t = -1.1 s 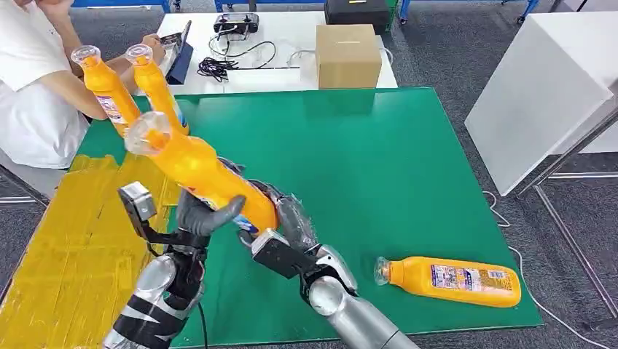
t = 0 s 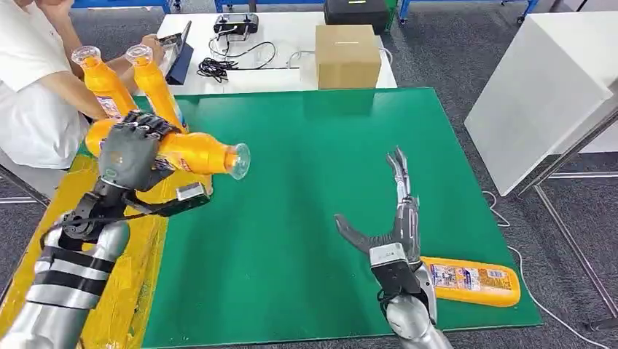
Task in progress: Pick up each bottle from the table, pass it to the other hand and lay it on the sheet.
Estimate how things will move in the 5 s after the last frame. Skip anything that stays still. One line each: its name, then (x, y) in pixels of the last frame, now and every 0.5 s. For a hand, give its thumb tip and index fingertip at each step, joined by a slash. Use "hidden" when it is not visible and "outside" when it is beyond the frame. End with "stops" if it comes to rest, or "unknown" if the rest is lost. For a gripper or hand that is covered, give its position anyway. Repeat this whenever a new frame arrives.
orange detergent bottle: (164, 151) (153, 206) (136, 225) (144, 214) (146, 217) (146, 217) (146, 217) (146, 217) (146, 217) (148, 217) (153, 218)
orange detergent bottle: (452, 281) (452, 281) (452, 281) (452, 281) (452, 281) (452, 281) (452, 281) (451, 280) (449, 276) (449, 259) (454, 254)
left robot hand: (166, 171)/(177, 130) (146, 220)/(163, 182) (134, 245)/(141, 202) (154, 229)/(159, 188) (192, 227)/(174, 166) (191, 235)/(152, 169) (190, 236)/(149, 170) (190, 238)/(149, 170) (200, 242)/(161, 167) (205, 240)/(168, 167) (207, 236)/(171, 165)
right robot hand: (337, 217)/(389, 156) (334, 214)/(383, 151) (325, 212)/(370, 149) (323, 218)/(364, 155) (347, 249)/(355, 186) (412, 286)/(401, 224) (462, 298)/(451, 233) (494, 307)/(483, 243) (453, 298)/(448, 248) (443, 279)/(448, 234) (449, 274)/(454, 235)
human hand on the right: (157, 49)/(163, 41) (157, 50)/(164, 41) (159, 51)/(164, 44) (163, 52)/(171, 44) (159, 48)/(165, 41) (161, 47)/(168, 40) (160, 48)/(166, 40) (159, 48)/(165, 40) (150, 47)/(155, 40) (82, 105)/(87, 109) (95, 171)/(101, 187)
human hand on the left: (46, 3)/(62, 0) (53, 3)/(69, 0) (57, 4)/(72, 0) (62, 5)/(77, 0) (58, 2)/(71, 0) stops

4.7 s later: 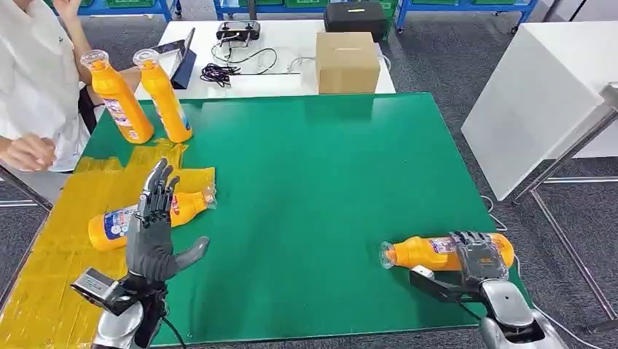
orange detergent bottle: (150, 218) (155, 219) (126, 173) (96, 127) (75, 89) (91, 88) stops
orange detergent bottle: (451, 253) (456, 255) (420, 230) (383, 205) (345, 186) (298, 193) (242, 209) (219, 209) (204, 205) (189, 199) (165, 184)
left robot hand: (207, 239)/(171, 167) (207, 233)/(172, 164) (231, 239)/(203, 166) (255, 244)/(235, 167) (275, 248)/(260, 168) (278, 242)/(261, 166) (263, 239)/(243, 166) (246, 228)/(223, 168) (230, 216)/(204, 172) (212, 207)/(188, 170) (186, 208)/(180, 156)
right robot hand: (445, 273)/(452, 233) (451, 275)/(456, 236) (409, 249)/(426, 220) (366, 224)/(396, 203) (324, 205)/(363, 191) (281, 216)/(316, 197) (247, 238)/(261, 198) (234, 243)/(241, 198) (226, 242)/(230, 197) (234, 240)/(246, 190) (307, 230)/(359, 165)
human hand on the right: (50, 145)/(54, 157) (125, 188)/(132, 207) (112, 161)/(121, 177) (99, 135)/(110, 147) (90, 113)/(103, 122) (99, 110)/(115, 121) (100, 87)/(115, 94) (118, 72)/(132, 73) (142, 59)/(152, 56) (160, 49)/(169, 41) (161, 49)/(171, 42)

